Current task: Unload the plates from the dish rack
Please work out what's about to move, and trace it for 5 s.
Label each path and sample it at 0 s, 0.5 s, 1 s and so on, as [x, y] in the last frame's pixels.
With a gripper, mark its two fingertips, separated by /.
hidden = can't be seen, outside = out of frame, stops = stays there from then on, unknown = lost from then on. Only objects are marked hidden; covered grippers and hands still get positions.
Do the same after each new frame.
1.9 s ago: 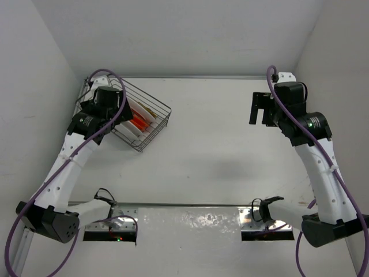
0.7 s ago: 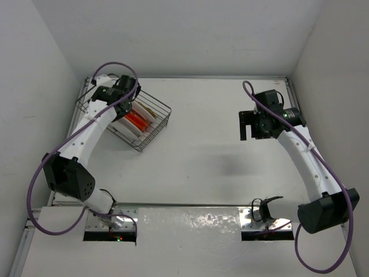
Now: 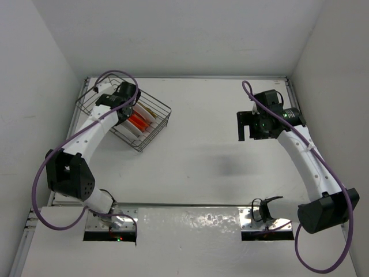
white plate with red characters: [127, 123] [125, 125] [114, 107] [116, 73] [179, 79] [194, 90] [234, 110] [232, 101] stops
white plate with teal rim: [123, 128] [120, 130] [125, 125] [125, 125] [125, 125] [125, 125] [125, 125] [125, 125] [124, 126] [119, 124] [111, 99]
white plate with teal rim: [141, 110] [139, 113] [138, 114] [138, 114] [138, 114] [138, 114] [138, 114] [138, 114] [138, 114] [138, 118] [138, 118]
small yellow patterned plate: [146, 110] [145, 113] [144, 114] [144, 114] [144, 114] [144, 114] [144, 114] [144, 114] [144, 114] [144, 118] [144, 118]
robot's left gripper: [110, 121]/[112, 120] [105, 119]/[105, 119] [86, 99]/[86, 98] [93, 69]/[93, 69] [153, 77]/[153, 77] [155, 89]/[166, 82] [110, 87]/[130, 76] [111, 109]/[129, 103] [114, 117]/[123, 114] [113, 120]/[113, 120] [93, 96]/[93, 96]
robot's right gripper: [241, 137]/[263, 136] [241, 137]/[263, 136] [237, 136]/[258, 135] [215, 116]/[233, 119] [201, 85]/[209, 90] [206, 91]/[206, 91] [245, 117]/[245, 117] [243, 95]/[253, 108] [243, 117]/[259, 127] [236, 120]/[253, 128] [227, 100]/[243, 110]

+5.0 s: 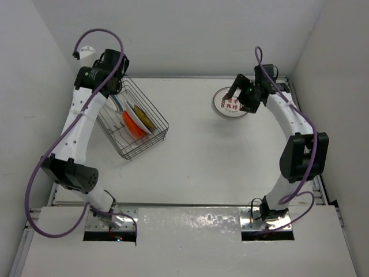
white plate with teal rim: [111, 99] [134, 68] [175, 82] [233, 85] [232, 104] stops
white plate with teal rim: [138, 118] [138, 118] [138, 118] [138, 118] [138, 118] [138, 118] [138, 118] [137, 119] [125, 105] [130, 80] [166, 78]
robot's left gripper: [91, 93]/[91, 93] [117, 66]/[117, 66] [146, 82]/[148, 80] [114, 82]/[134, 72] [108, 93]/[130, 86] [119, 99]/[140, 95] [124, 104]/[136, 102] [128, 110]/[128, 110] [113, 97]/[113, 97] [112, 76]/[112, 76] [153, 75]/[153, 75]
robot's right gripper: [225, 99]/[240, 108] [175, 72]/[183, 79] [186, 79]/[186, 79] [252, 93]/[252, 93] [241, 99]/[252, 111] [238, 101]/[252, 112] [237, 108]/[254, 117] [237, 116]/[254, 124] [234, 114]/[250, 122] [197, 83]/[205, 91] [197, 73]/[202, 81]

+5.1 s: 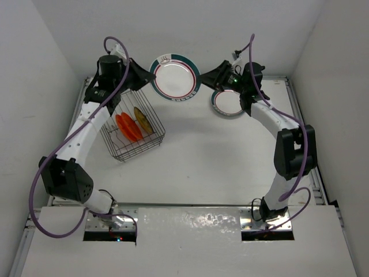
white plate with teal rim: [175, 77] [178, 82] [231, 93] [230, 100] stops
small yellow patterned plate: [143, 121] [143, 121] [143, 121] [143, 121] [143, 121] [143, 121] [143, 121] [144, 119] [158, 91] [210, 131] [215, 136]
robot's left gripper: [154, 76]/[154, 76] [151, 79]/[164, 70] [119, 83]/[139, 75] [111, 96]/[133, 89] [101, 109]/[123, 102] [83, 130]/[101, 116] [83, 136]/[103, 122] [84, 134]/[105, 122] [87, 134]/[108, 123] [98, 137]/[118, 129] [102, 136]/[119, 130]
robot's right gripper: [199, 77]/[200, 79] [200, 82]/[200, 82] [248, 97]/[248, 97] [239, 97]/[250, 110] [223, 108]/[240, 115] [140, 117]/[154, 109] [141, 123]/[151, 117] [140, 120]/[140, 120] [159, 83]/[159, 83] [204, 130]/[204, 130] [193, 143]/[211, 138]

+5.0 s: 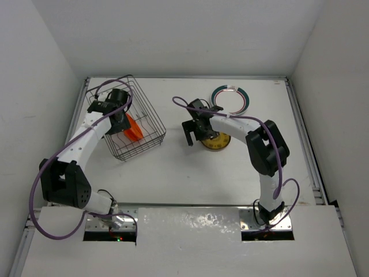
small orange plate: [127, 128] [127, 128] [127, 128] [126, 128] [122, 125] [110, 103] [137, 80] [173, 91] [194, 104] [213, 131] [217, 137]
robot's left gripper: [102, 136]/[119, 130] [107, 133]/[121, 129] [108, 127]/[120, 122] [114, 129]/[119, 127] [112, 123]/[112, 123] [92, 102]/[92, 102] [123, 81]/[123, 81] [161, 93]/[161, 93] [139, 99]/[156, 89] [112, 116]/[132, 108] [110, 123]/[130, 117]
robot's right gripper: [193, 143]/[211, 138] [192, 125]/[211, 121] [196, 133]/[214, 128] [197, 134]/[216, 129] [198, 133]/[216, 128] [193, 128]/[212, 123] [170, 100]/[184, 102] [189, 92]/[195, 94] [216, 104]/[216, 104] [231, 136]/[231, 136] [226, 134]/[242, 140]

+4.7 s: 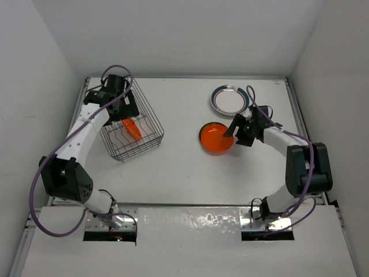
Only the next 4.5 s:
small orange plate: [131, 126] [131, 126] [130, 126] [119, 110] [151, 98] [176, 105] [195, 118] [214, 132] [217, 136] [216, 136]
robot's left gripper: [112, 122]/[132, 116] [111, 126]/[129, 121] [119, 126]/[121, 125] [115, 116]/[115, 116] [130, 98]/[130, 98] [167, 98]/[167, 98] [164, 104]/[176, 96] [129, 105]/[149, 99] [106, 98]/[128, 91] [87, 118]/[110, 109]
robot's right gripper: [224, 135]/[236, 141] [229, 134]/[246, 140] [228, 137]/[246, 142] [226, 132]/[244, 137] [200, 104]/[211, 111] [197, 96]/[208, 102] [203, 106]/[203, 106] [235, 129]/[235, 129] [232, 131]/[249, 137] [271, 125]/[297, 130]

